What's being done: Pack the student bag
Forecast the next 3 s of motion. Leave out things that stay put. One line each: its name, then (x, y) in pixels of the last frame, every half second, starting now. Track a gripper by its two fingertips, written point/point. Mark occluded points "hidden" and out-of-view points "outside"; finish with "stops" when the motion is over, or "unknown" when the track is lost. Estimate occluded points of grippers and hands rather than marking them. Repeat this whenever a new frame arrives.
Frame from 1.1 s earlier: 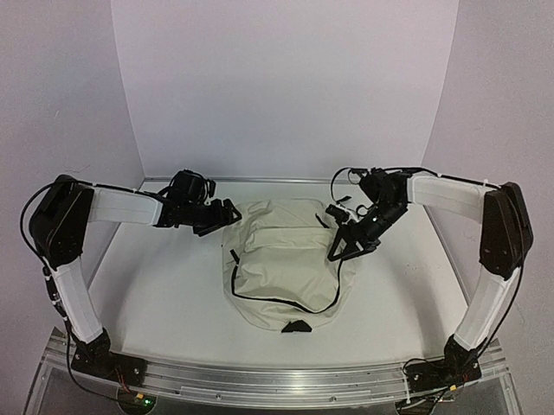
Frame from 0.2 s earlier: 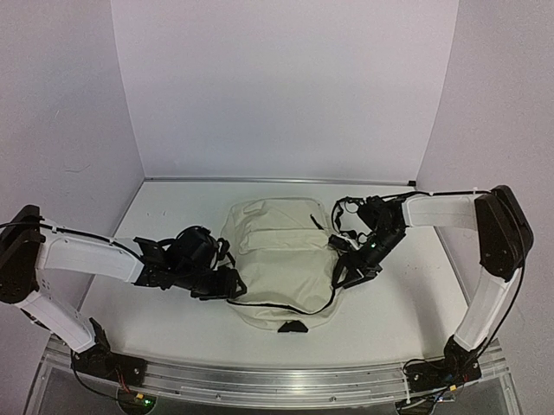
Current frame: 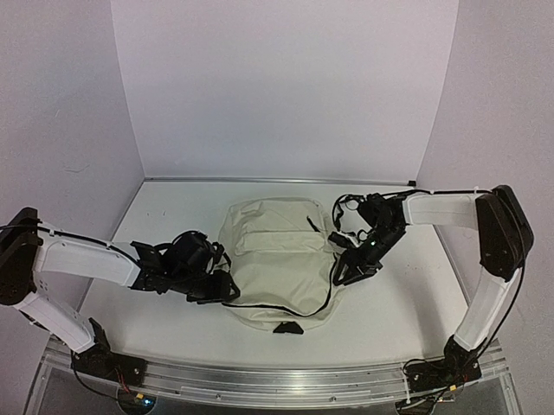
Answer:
left gripper: (231, 300)/(240, 292) (228, 299)/(235, 291) (221, 302)/(227, 295) (207, 285)/(211, 280) (207, 276)/(210, 272) (213, 271)/(217, 266) (220, 267)/(225, 260)
right gripper: (333, 283)/(343, 285) (328, 282)/(332, 285) (325, 287)/(328, 289) (343, 265)/(346, 268) (346, 259)/(349, 263) (338, 259)/(341, 262) (330, 259)/(334, 262)

